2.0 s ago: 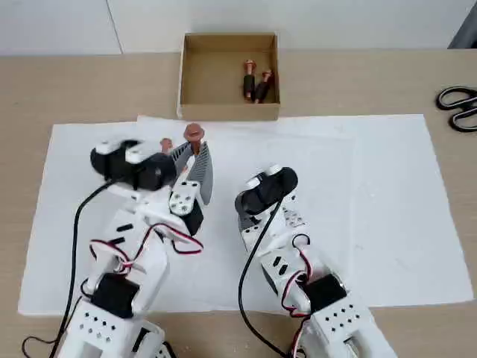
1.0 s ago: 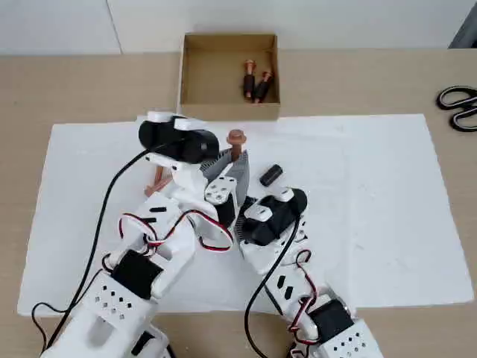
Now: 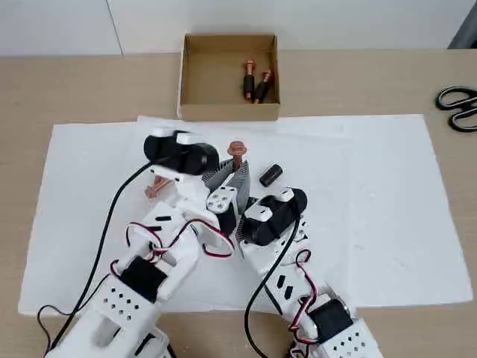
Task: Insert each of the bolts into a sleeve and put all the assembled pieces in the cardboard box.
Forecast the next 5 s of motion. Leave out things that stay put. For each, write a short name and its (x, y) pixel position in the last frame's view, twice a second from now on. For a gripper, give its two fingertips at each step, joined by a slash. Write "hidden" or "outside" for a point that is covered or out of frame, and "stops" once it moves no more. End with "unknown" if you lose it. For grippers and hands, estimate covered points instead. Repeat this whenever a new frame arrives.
copper bolt: (237, 168) (235, 168) (234, 168) (234, 170) (238, 175) (238, 180) (237, 185) (239, 193) (239, 197) (238, 199) (241, 210)
left gripper: (233, 159)/(247, 160) (230, 158)/(245, 160) (229, 158)/(243, 160) (229, 161)/(243, 163) (233, 166)/(247, 168) (232, 172)/(247, 173) (231, 176)/(246, 177) (233, 185)/(248, 186) (233, 190)/(248, 191) (231, 192)/(247, 193) (230, 192)/(253, 199)

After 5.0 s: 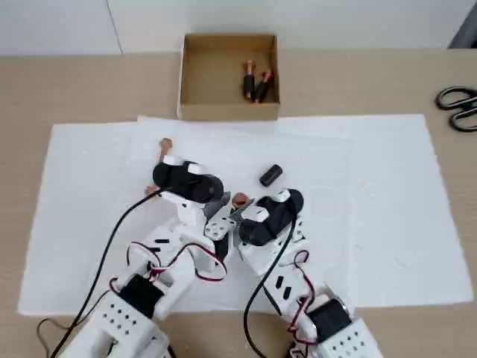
copper bolt: (241, 210) (241, 209) (241, 209) (242, 209) hidden hidden (253, 75) hidden hidden hidden hidden
left gripper: (230, 192)/(253, 199) (232, 191)/(256, 198) (233, 184)/(259, 192) (195, 161)/(221, 163) (132, 177)/(163, 175) (91, 191)/(124, 187) (126, 196)/(154, 194) (127, 196)/(155, 195) (127, 197)/(155, 196) (127, 199)/(156, 198) (128, 201)/(156, 200)
right gripper: (236, 210)/(253, 203) (235, 210)/(253, 202) (235, 210)/(253, 202) (233, 208)/(253, 201) (249, 202)/(267, 195) (258, 174)/(275, 167) (241, 77)/(257, 71) (222, 65)/(238, 60) (222, 77)/(241, 72) (218, 80)/(244, 74) (228, 65)/(258, 56)

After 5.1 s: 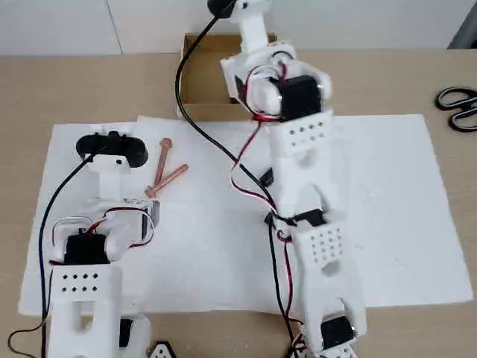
left gripper: (128, 201)/(157, 201) (82, 189)/(113, 185) (77, 189)/(110, 185) (73, 190)/(106, 186) (73, 195)/(106, 191) (73, 195)/(106, 191) (73, 199)/(107, 195) (68, 201)/(104, 196) (63, 203)/(102, 197) (62, 204)/(101, 197) (90, 188)/(123, 183)
right gripper: (230, 62)/(261, 52) (301, 19)/(353, 13) (294, 84)/(341, 78) (286, 150)/(329, 143) (285, 200)/(323, 191) (294, 193)/(332, 183) (291, 185)/(322, 175) (280, 197)/(304, 184) (269, 209)/(285, 192) (270, 217)/(281, 203) (272, 196)/(283, 186)

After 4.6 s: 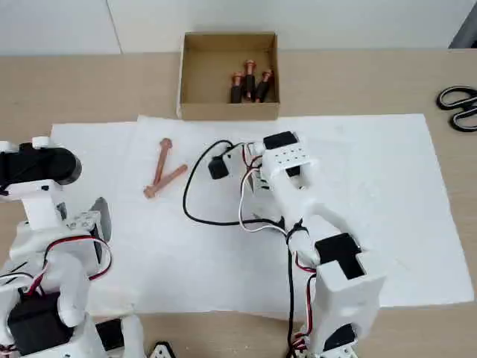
copper bolt: (162, 161) (162, 161) (162, 161) (162, 161) (162, 161) (162, 161) (162, 160) (162, 155) (160, 133) (152, 96) (146, 73)
left gripper: (62, 204)/(101, 197) (97, 185)/(129, 179) (132, 166)/(156, 161) (147, 142)/(170, 138) (152, 140)/(172, 136) (157, 142)/(172, 140) (160, 144)/(173, 143) (160, 140)/(173, 140) (157, 117)/(171, 117) (148, 83)/(163, 83) (139, 66)/(156, 68)
right gripper: (271, 218)/(281, 206) (273, 191)/(284, 181) (274, 164)/(287, 156) (274, 158)/(288, 151) (274, 158)/(288, 151) (274, 158)/(288, 151) (274, 158)/(288, 151) (274, 158)/(288, 151) (274, 158)/(288, 151) (281, 161)/(295, 153) (292, 169)/(307, 160)

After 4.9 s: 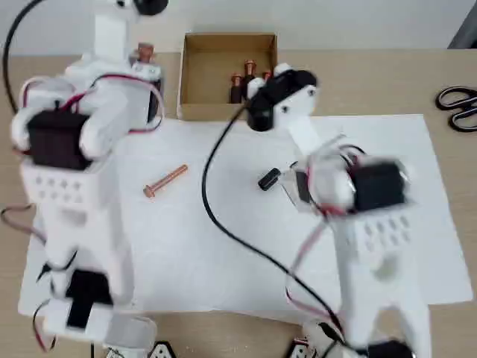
copper bolt: (143, 69) (155, 92) (168, 116) (198, 139) (230, 154) (229, 161) (232, 168) (234, 170) (236, 173) (237, 182) (237, 193)
black sleeve: hidden hidden hidden (270, 193) (247, 209) (241, 215) (240, 219) hidden hidden hidden hidden
left gripper: (136, 61)/(154, 63) (149, 86)/(166, 86) (161, 110)/(178, 109) (191, 133)/(207, 131) (224, 147)/(239, 147) (223, 154)/(239, 154) (226, 161)/(242, 161) (228, 163)/(244, 163) (230, 165)/(246, 165) (230, 175)/(246, 176) (230, 186)/(246, 188)
right gripper: (294, 167)/(309, 159) (285, 174)/(302, 166) (276, 181)/(295, 174) (259, 195)/(278, 187) (238, 210)/(256, 203) (232, 217)/(250, 209) (231, 223)/(248, 213) (233, 222)/(250, 212) stops

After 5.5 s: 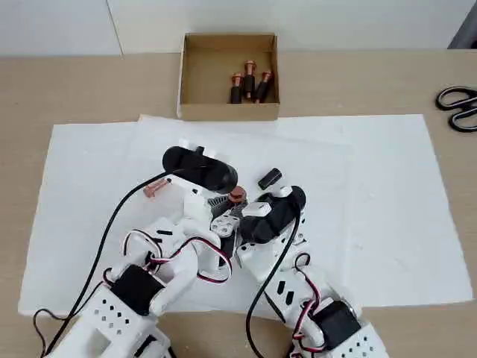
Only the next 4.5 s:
copper bolt: (238, 204) (247, 206) (255, 208) hidden (224, 52) hidden hidden (210, 87) (198, 90) (196, 91)
black sleeve: hidden hidden (258, 211) (277, 146) (250, 78) (223, 62) (220, 74) (212, 92) (200, 96) (198, 96)
left gripper: (230, 197)/(247, 201) (200, 183)/(227, 188) (170, 170)/(207, 176) (125, 191)/(164, 192) (105, 206)/(146, 204) stops
right gripper: (235, 219)/(252, 210) (241, 214)/(259, 206) (246, 208)/(265, 202) (266, 144)/(285, 139) (239, 78)/(258, 73) (214, 61)/(236, 56) (211, 73)/(238, 66) (214, 51)/(251, 44) (250, 61)/(290, 51) (283, 62)/(326, 53)

